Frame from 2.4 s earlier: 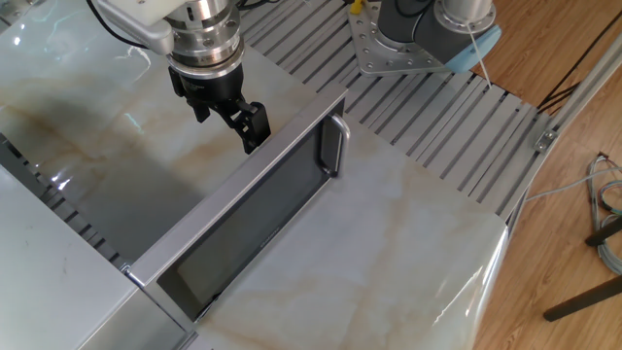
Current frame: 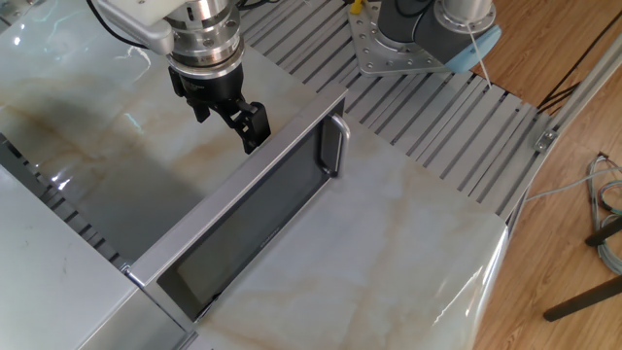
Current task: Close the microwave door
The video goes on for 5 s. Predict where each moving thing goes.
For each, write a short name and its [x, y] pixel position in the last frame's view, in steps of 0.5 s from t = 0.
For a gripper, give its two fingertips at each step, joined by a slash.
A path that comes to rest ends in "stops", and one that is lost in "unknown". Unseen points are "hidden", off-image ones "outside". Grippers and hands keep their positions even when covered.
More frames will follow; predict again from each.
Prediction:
gripper: [249, 146]/[207, 117] [249, 146]/[207, 117] [249, 146]/[207, 117] [221, 145]/[220, 145] [211, 153]/[211, 153] [208, 151]/[207, 151] [204, 155]/[203, 154] [214, 136]/[213, 135] [222, 125]/[221, 125] [218, 120]/[217, 119] [230, 86]/[230, 86]

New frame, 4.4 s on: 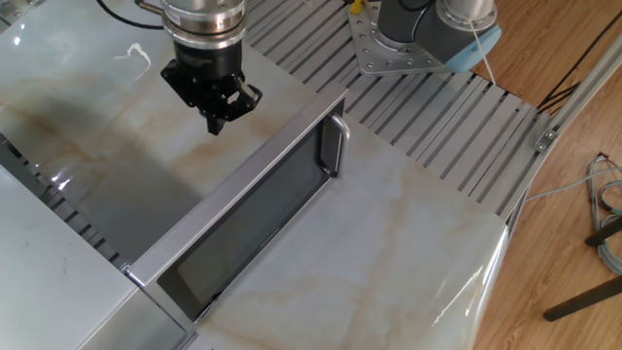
gripper: [217, 127]/[216, 127] [227, 94]/[226, 94] [228, 81]/[227, 81] [237, 86]/[236, 85] [243, 84]/[242, 84] [263, 115]/[262, 115] [281, 127]/[280, 127] [300, 151]/[300, 150] [300, 157]/[299, 156] [294, 157]/[293, 156] [288, 153]/[287, 153]

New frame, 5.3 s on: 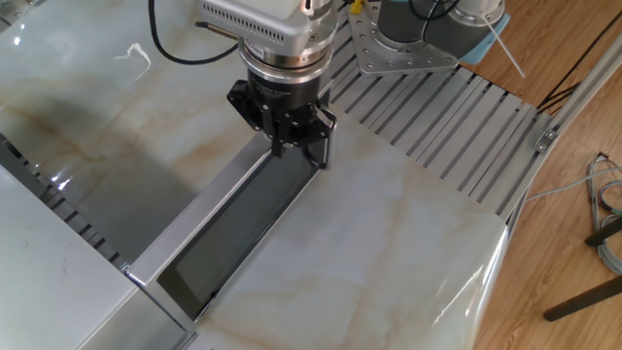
silver microwave door: [239, 204] [232, 201] [224, 198] [219, 196] [214, 195] [206, 194] [193, 191] [189, 191] [181, 191] [158, 191] [151, 191]
gripper: [281, 147]/[280, 147] [269, 142]/[268, 142] [254, 140]/[253, 140] [256, 144]/[255, 144] [249, 140]/[248, 140] [222, 134]/[221, 133] [219, 142]/[219, 142] [219, 143]/[218, 142] [194, 138]/[193, 138] [162, 128]/[161, 128] [179, 138]/[178, 137]

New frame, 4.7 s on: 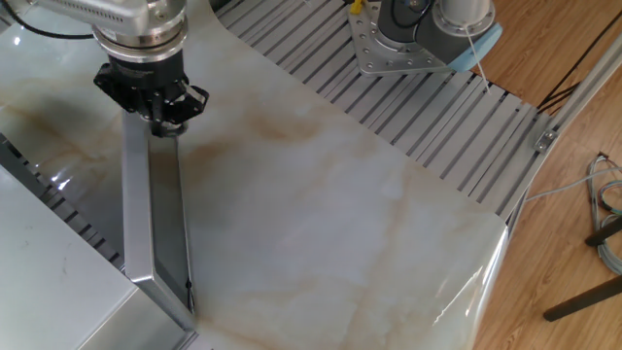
silver microwave door: [154, 191] [151, 191] [152, 191] [140, 193] [131, 195] [127, 197] [121, 198] [119, 199] [116, 200] [110, 202] [109, 203]
gripper: [161, 129]/[160, 128] [180, 137]/[179, 136] [166, 134]/[165, 133] [140, 134]/[139, 133] [143, 143]/[142, 143] [136, 135]/[135, 135] [121, 144]/[120, 144] [120, 156]/[119, 156] [116, 152]/[115, 151] [110, 167]/[109, 166] [115, 180]/[114, 180]

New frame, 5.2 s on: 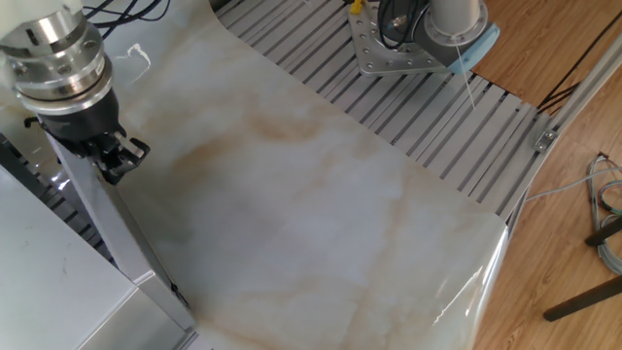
silver microwave door: [108, 203] [101, 206] [87, 214] stops
gripper: [115, 175]/[114, 174] [102, 176]/[101, 175] [93, 188]/[92, 188] [96, 193]/[95, 192] [83, 173]/[82, 172] [75, 158]/[74, 157] [66, 152]/[65, 152] [61, 158]/[60, 158] [55, 161]/[54, 161] [51, 170]/[50, 170] [49, 176]/[48, 176]

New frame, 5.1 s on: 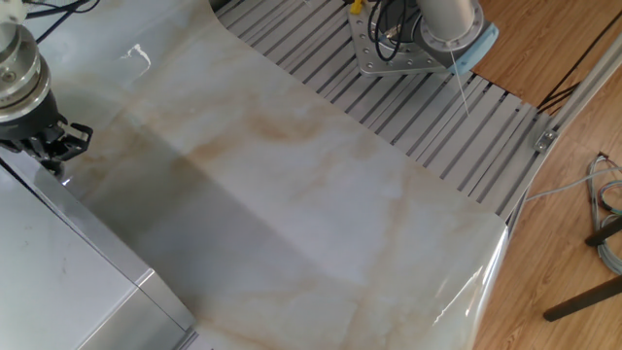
gripper: [49, 177]/[48, 177] [48, 184]/[47, 184] [50, 187]/[49, 187] [74, 173]/[73, 173] [100, 165]/[99, 164] [102, 163]/[101, 163] [96, 165]/[95, 165] [97, 125]/[96, 125] [95, 114]/[94, 113] [108, 95]/[107, 95] [117, 80]/[116, 80]

